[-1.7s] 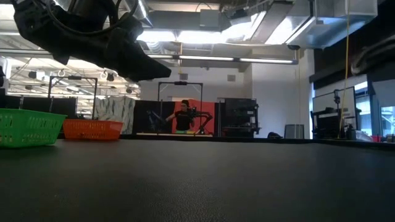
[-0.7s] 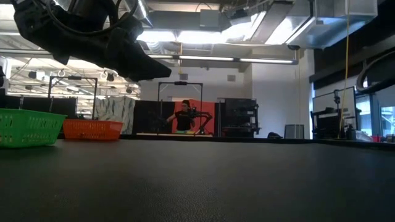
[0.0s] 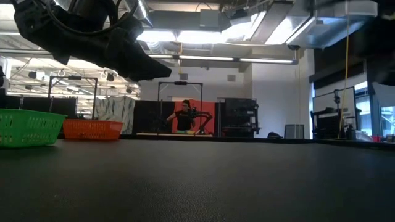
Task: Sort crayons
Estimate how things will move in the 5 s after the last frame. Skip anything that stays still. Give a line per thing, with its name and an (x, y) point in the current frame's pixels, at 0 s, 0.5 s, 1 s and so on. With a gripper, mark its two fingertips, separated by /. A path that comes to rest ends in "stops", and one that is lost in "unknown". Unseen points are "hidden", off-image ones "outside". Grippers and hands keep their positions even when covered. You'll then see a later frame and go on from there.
yellow crayon: hidden hidden (241, 94) (209, 69) (201, 65) (195, 69) (162, 84) (75, 93) (11, 103) hidden hidden
left gripper: (171, 72)/(169, 75) (171, 73)/(169, 79) (176, 74)/(173, 81) (191, 71)/(188, 79) (207, 65)/(204, 71) (201, 68)/(200, 71) (167, 84)/(165, 87) (79, 97)/(77, 99) (17, 113)/(13, 113) (45, 110)/(40, 111) (135, 83)/(132, 85)
right gripper: outside outside (232, 76)/(234, 80) (206, 50)/(207, 54) (198, 45)/(199, 50) (203, 48)/(204, 52) (220, 61)/(221, 65) (223, 83)/(225, 86) (222, 91)/(224, 94) (231, 95)/(232, 99) (253, 109)/(255, 112)

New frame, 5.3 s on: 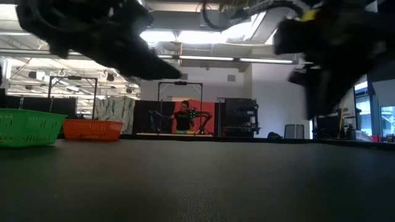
yellow crayon: hidden hidden hidden hidden hidden hidden (313, 116) (248, 97) (224, 83) (213, 78) (212, 78)
left gripper: (181, 74)/(179, 78) (188, 80)/(186, 84) (194, 85)/(192, 90) (197, 89)/(196, 93) (197, 89)/(196, 94) (198, 92)/(196, 97) (200, 94)/(197, 100) (207, 90)/(203, 96) (217, 86)/(214, 92) (222, 86)/(219, 91) (221, 85)/(220, 90)
right gripper: (310, 118)/(307, 118) outside outside outside outside outside (313, 116)/(312, 117) (244, 95)/(246, 98) (221, 81)/(221, 85) (210, 76)/(211, 81) (212, 68)/(213, 76)

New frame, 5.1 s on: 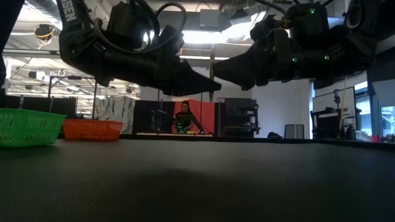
yellow crayon: (212, 78) (165, 76) hidden hidden hidden hidden hidden hidden hidden hidden hidden
left gripper: (221, 85)/(220, 89) (165, 89)/(163, 92) (65, 108)/(62, 110) (5, 121)/(1, 122) (4, 126)/(0, 125) (27, 111)/(23, 111) (138, 70)/(135, 73) (172, 77)/(170, 81) (182, 91)/(180, 95) stops
right gripper: (213, 66)/(214, 75) (216, 84)/(218, 89) (216, 84)/(218, 89) (216, 85)/(218, 90) (217, 87)/(218, 92) (218, 87)/(220, 92) (225, 83)/(227, 87) (275, 88)/(276, 89) outside outside outside

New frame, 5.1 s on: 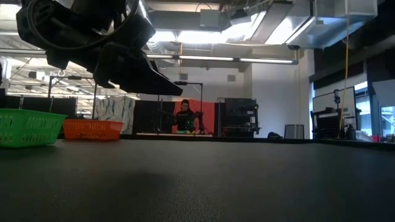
yellow crayon: hidden (310, 111) (233, 82) (215, 50) (207, 52) (199, 55) (162, 65) (115, 77) hidden hidden hidden
left gripper: (182, 90)/(180, 94) (186, 84)/(184, 91) (187, 84)/(184, 93) (195, 67)/(191, 75) (199, 66)/(196, 72) (204, 65)/(201, 70) (169, 75)/(167, 79) (74, 100)/(71, 102) (13, 118)/(9, 118) (11, 117)/(6, 116) (56, 88)/(53, 89)
right gripper: outside (305, 110)/(307, 112) (227, 77)/(229, 81) (211, 44)/(212, 49) (205, 44)/(206, 50) (198, 44)/(200, 51) (196, 51)/(197, 57) (197, 60)/(199, 66) (198, 61)/(199, 66) (198, 62)/(199, 67) (201, 63)/(202, 68)

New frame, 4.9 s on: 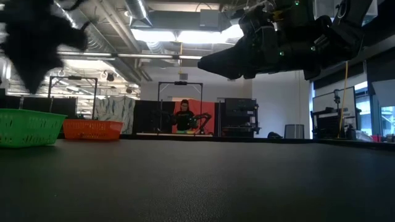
left gripper: (35, 93)/(31, 93) (141, 67)/(137, 72) (183, 84)/(180, 91) (218, 81)/(214, 92) (229, 73)/(225, 85) (228, 70)/(224, 84) (228, 70)/(223, 84) (228, 70)/(223, 84) (229, 72)/(224, 87) (232, 78)/(226, 93) (235, 78)/(226, 90)
right gripper: (198, 62)/(199, 67) (212, 67)/(213, 72) (294, 69)/(297, 73) outside outside outside outside outside outside outside (275, 101)/(277, 105)

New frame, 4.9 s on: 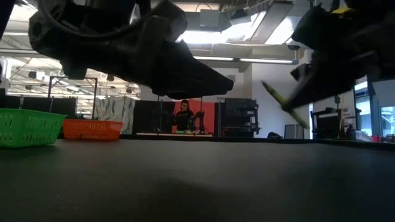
yellow-green crayon: (285, 105) (248, 79) (238, 66) (237, 64) (198, 76) (149, 91) (107, 105) (99, 112) hidden hidden hidden
left gripper: (233, 82)/(225, 93) (240, 64)/(231, 75) (248, 46)/(238, 58) (248, 47)/(245, 53) (209, 64)/(207, 68) (161, 84)/(157, 87) (117, 104)/(114, 105) (110, 112)/(106, 111) (123, 104)/(118, 102) (167, 78)/(162, 82) (200, 54)/(197, 65)
right gripper: (282, 106)/(285, 110) (245, 78)/(247, 84) (234, 68)/(235, 73) (233, 65)/(235, 71) (234, 68)/(236, 74) (235, 72)/(237, 78) (236, 76)/(238, 81) (236, 76)/(238, 82) (236, 77)/(238, 82) (237, 79)/(238, 84) (261, 89)/(263, 94)

